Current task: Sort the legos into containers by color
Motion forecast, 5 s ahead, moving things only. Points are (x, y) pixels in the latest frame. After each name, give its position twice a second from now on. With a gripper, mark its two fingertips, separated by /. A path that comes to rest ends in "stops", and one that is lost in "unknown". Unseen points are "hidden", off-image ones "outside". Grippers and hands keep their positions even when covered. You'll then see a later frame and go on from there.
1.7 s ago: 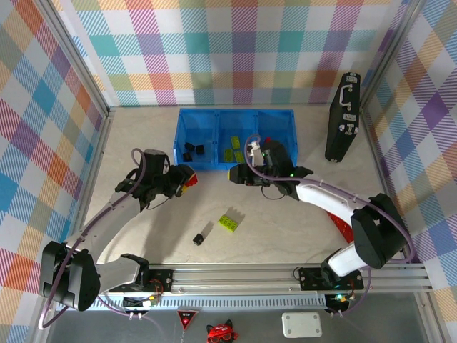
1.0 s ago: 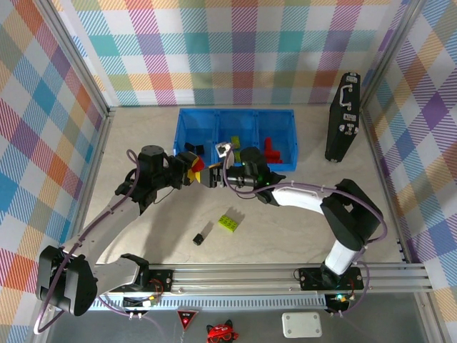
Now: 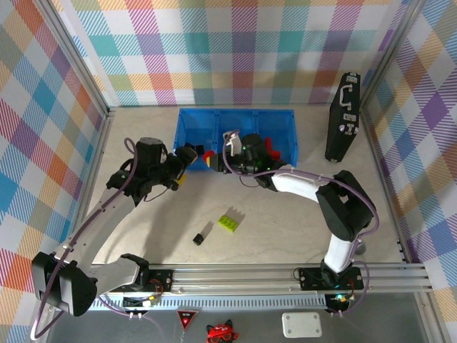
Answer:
red lego brick: (208, 156) (234, 153) (259, 151) (275, 149) stops
black lego brick: (199, 239) (199, 239) (199, 239) (199, 239) (199, 239) (199, 239) (199, 239) (199, 240) (199, 241) (205, 231) (206, 202)
robot's left gripper: (185, 175)/(195, 158) (178, 197)/(198, 192) (182, 201)/(202, 199) (181, 203)/(201, 201) (182, 207)/(202, 206) (187, 216)/(206, 216) (189, 234)/(205, 238) (194, 237)/(203, 240) (197, 237)/(203, 239) (200, 231)/(207, 233) (207, 197)/(214, 198)
robot's right gripper: (209, 160)/(214, 159) (243, 148)/(250, 148) (267, 137)/(274, 138) (271, 144)/(279, 144) (272, 145)/(282, 145) (272, 141)/(285, 141) (272, 129)/(285, 129) (271, 128)/(284, 129) (272, 126)/(285, 126) (273, 131)/(287, 131) (280, 142)/(294, 143)

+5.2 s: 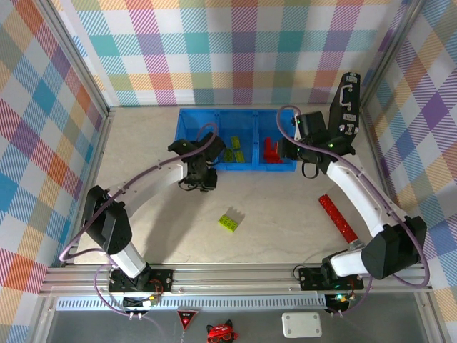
black lego brick: (204, 187) (201, 164) (201, 152) (206, 157) stops
robot's left gripper: (200, 185)/(208, 185) (191, 155)/(198, 154) (197, 149)/(204, 148) (199, 154)/(206, 152) (199, 153)/(206, 151) (191, 142)/(199, 141) (159, 155)/(167, 152) (152, 169)/(160, 165) (146, 160)/(156, 156) stops
robot's right gripper: (282, 148)/(296, 148) (272, 164)/(286, 164) (271, 174)/(285, 174) (261, 185)/(275, 184) (247, 195)/(260, 192) (239, 204)/(251, 200) (222, 212)/(234, 206) (219, 221)/(230, 213) (220, 227)/(231, 218) (226, 230)/(235, 221) (228, 228)/(234, 221)

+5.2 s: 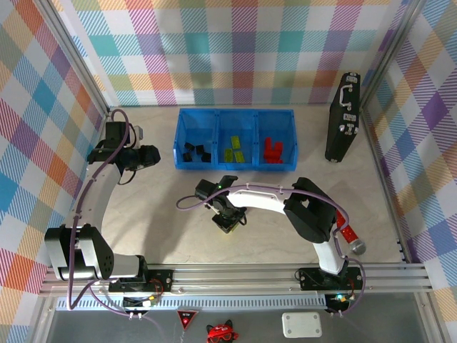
lime green lego brick: (228, 223) hidden hidden hidden hidden hidden hidden (247, 142) stops
robot's left gripper: (145, 160)/(155, 156) (145, 160)/(155, 156) (146, 160)/(155, 156) (146, 159)/(156, 156) (146, 160)/(156, 157) (146, 160)/(156, 157) (145, 161)/(157, 157) (137, 165)/(160, 156) (127, 181)/(150, 169) (130, 170)/(155, 165) (134, 157)/(159, 153)
robot's right gripper: (228, 228)/(234, 221) (218, 205)/(225, 199) (229, 158)/(237, 155) (234, 148)/(242, 146) (239, 145)/(247, 143) (238, 146)/(249, 142) (241, 135)/(260, 131) (270, 159)/(296, 155) (297, 176)/(322, 174) (305, 163)/(330, 164) (302, 164)/(325, 164)

